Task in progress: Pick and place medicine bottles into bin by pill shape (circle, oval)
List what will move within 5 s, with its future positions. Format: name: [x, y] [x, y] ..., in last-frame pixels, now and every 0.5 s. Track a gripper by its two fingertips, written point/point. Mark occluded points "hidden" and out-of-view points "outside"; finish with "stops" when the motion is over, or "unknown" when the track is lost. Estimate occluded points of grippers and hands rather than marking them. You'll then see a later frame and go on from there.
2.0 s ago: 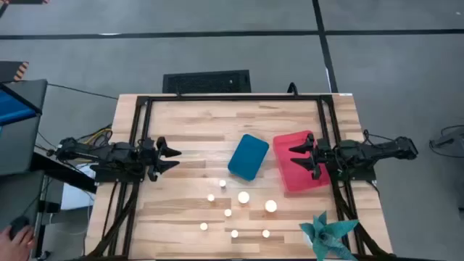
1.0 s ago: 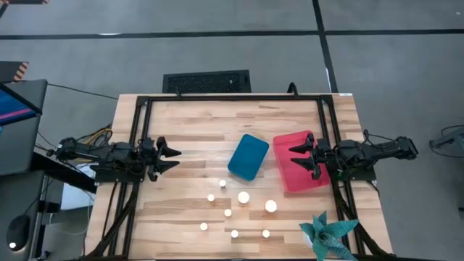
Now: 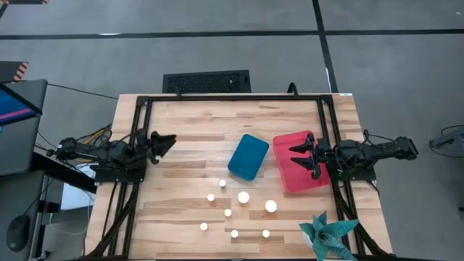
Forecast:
robot's left gripper: [175, 136]/[175, 141] [173, 132]/[174, 135] [172, 130]/[172, 131] [164, 121]/[162, 121] [171, 111]/[174, 117] [177, 113]/[185, 122] [166, 115]/[167, 125] [161, 113]/[162, 124] stops
robot's right gripper: [291, 158]/[290, 149] [294, 153]/[291, 148] [301, 139]/[298, 135] [288, 143]/[289, 134] [280, 183]/[280, 168] [278, 204]/[277, 186] [264, 211]/[264, 194] [265, 214]/[266, 197] [269, 213]/[271, 198] [269, 210]/[271, 200] [271, 196]/[272, 186]

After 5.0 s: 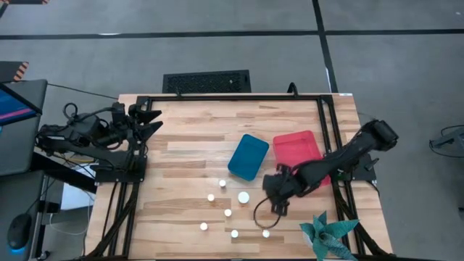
robot's right gripper: [271, 196]/[272, 186] [296, 151]/[302, 142] [297, 148]/[305, 142] [298, 148]/[305, 142] [297, 149]/[305, 143] [293, 146]/[303, 139] [273, 141]/[281, 132] [244, 180]/[244, 165] [241, 203]/[239, 184] [244, 206]/[243, 188] [245, 205]/[243, 187]

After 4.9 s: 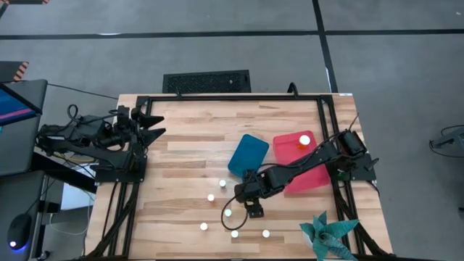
robot's right gripper: [245, 207]/[243, 189] [243, 203]/[241, 186] [242, 203]/[241, 188] [242, 205]/[241, 190] [243, 203]/[242, 191] [242, 201]/[242, 191] [263, 175]/[264, 163] [290, 154]/[296, 145] [285, 151]/[292, 144] [282, 151]/[288, 143] [279, 150]/[288, 140]

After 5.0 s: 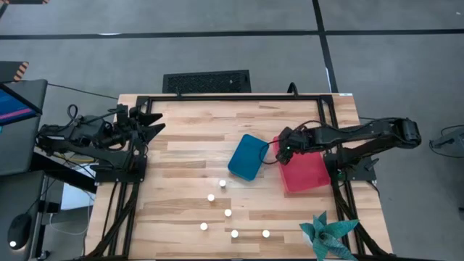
robot's right gripper: [279, 150]/[288, 140] [266, 161]/[271, 148] [256, 222]/[257, 205] [262, 239]/[263, 221] [265, 242]/[266, 225] [265, 240]/[266, 224] [265, 237]/[266, 227] [265, 235]/[265, 229] [267, 210]/[269, 204] [296, 160]/[300, 155] [309, 158]/[315, 156]

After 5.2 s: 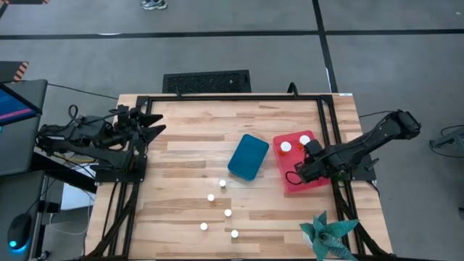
robot's right gripper: [309, 160]/[314, 157] [306, 155]/[311, 153] [301, 155]/[306, 152] [300, 156]/[307, 152] [301, 154]/[310, 149] [283, 145]/[291, 138] [230, 166]/[230, 152] [218, 189]/[215, 175] [224, 191]/[222, 178] stops

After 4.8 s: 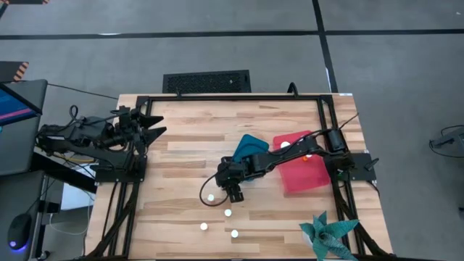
small amber bottle with white cap: hidden hidden [249, 168] [275, 162] [294, 161] [294, 164] hidden hidden hidden hidden hidden
robot's right gripper: [223, 190]/[221, 180] [222, 187]/[221, 182] [231, 177]/[231, 171] [276, 164]/[278, 159] [292, 162]/[296, 158] [291, 158]/[296, 155] [289, 160]/[293, 156] [289, 161]/[293, 158] [287, 163]/[294, 158] [286, 164]/[295, 157] [280, 154]/[287, 145]

